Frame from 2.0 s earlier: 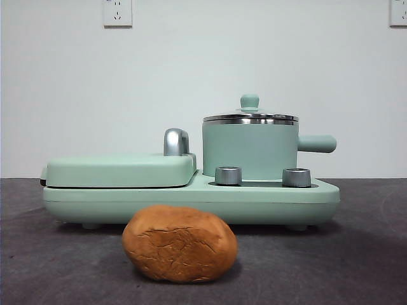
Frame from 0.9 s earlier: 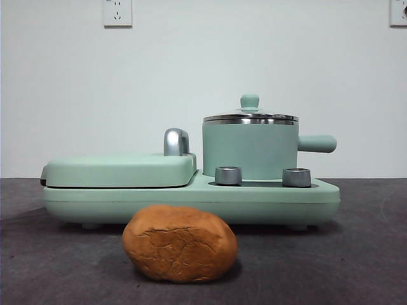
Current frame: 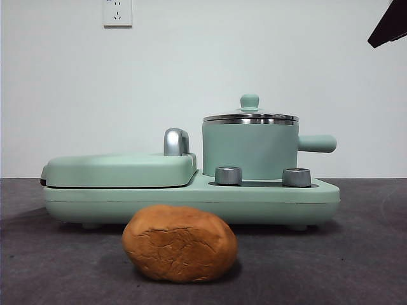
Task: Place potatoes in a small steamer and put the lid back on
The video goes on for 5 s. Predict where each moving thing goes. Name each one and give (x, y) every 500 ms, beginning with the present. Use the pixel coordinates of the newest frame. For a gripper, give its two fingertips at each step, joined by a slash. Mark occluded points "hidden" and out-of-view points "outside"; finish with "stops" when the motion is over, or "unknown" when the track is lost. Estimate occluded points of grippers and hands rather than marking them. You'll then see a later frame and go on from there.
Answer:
glass lid with green knob: (251, 112) (251, 112) (251, 112) (251, 112) (251, 112) (251, 112) (251, 112) (250, 110) (249, 103) (247, 77) (218, 15)
left gripper: outside outside (218, 31)/(197, 40) (253, 72)/(231, 78) (265, 96)/(241, 101) (264, 103)/(242, 107) (263, 105)/(246, 107) (263, 102)/(247, 104) (262, 93)/(246, 95) (259, 64)/(243, 67) outside
right gripper: (369, 42)/(375, 47) (366, 38)/(372, 43) (366, 37)/(371, 43) (366, 37)/(371, 43) (366, 37)/(371, 43) (366, 37)/(371, 43) (366, 37)/(371, 43) (366, 38)/(374, 42) (366, 39)/(387, 39) stops

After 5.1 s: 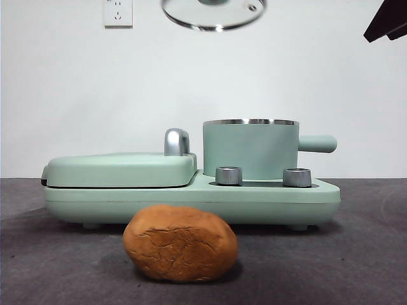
brown potato: (180, 243) (180, 243) (180, 243) (180, 243) (180, 243) (178, 245) (199, 172) (240, 57) (255, 46) (248, 95) hidden
glass lid with green knob: (214, 7) (151, 1) (61, 10) (24, 10) stops
right gripper: (366, 39)/(389, 38) (347, 31)/(368, 34) (302, 22)/(317, 34) (233, 132)/(250, 131) (180, 193)/(210, 183) (169, 247)/(202, 230) (192, 185)/(224, 171) (231, 60)/(259, 55) (245, 48)/(268, 45) (238, 98)/(259, 95) (237, 139)/(255, 135)

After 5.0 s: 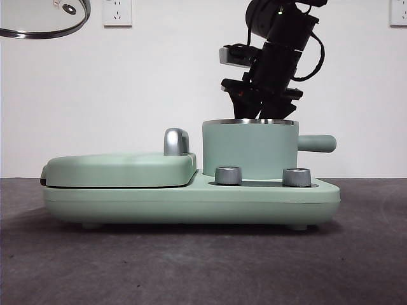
glass lid with green knob: (23, 9) (23, 8) (24, 8) (31, 11) (86, 6) (165, 35) (220, 62) (240, 92) (246, 108) (250, 111) (250, 112)
left gripper: outside outside outside outside outside (211, 30)/(190, 34) (233, 48)/(215, 52) (252, 81)/(236, 84) (259, 98)/(242, 101) (262, 102)/(246, 105) (263, 104)/(247, 106)
right gripper: (237, 140)/(256, 136) (229, 119)/(250, 118) outside (375, 45)/(404, 48) outside outside outside outside outside outside outside

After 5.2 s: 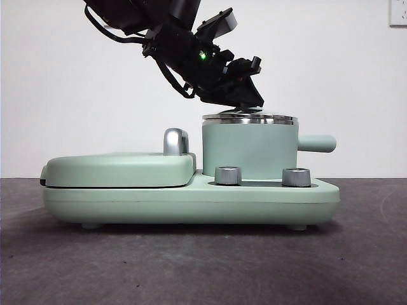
left gripper: (263, 104)/(246, 106) (263, 104)/(246, 106) (266, 102)/(243, 105) (270, 100)/(240, 104) (239, 58)/(213, 70) (185, 36)/(159, 55) (117, 44)/(87, 68) (66, 47)/(48, 62) (39, 49)/(32, 56) (37, 51)/(32, 56) outside

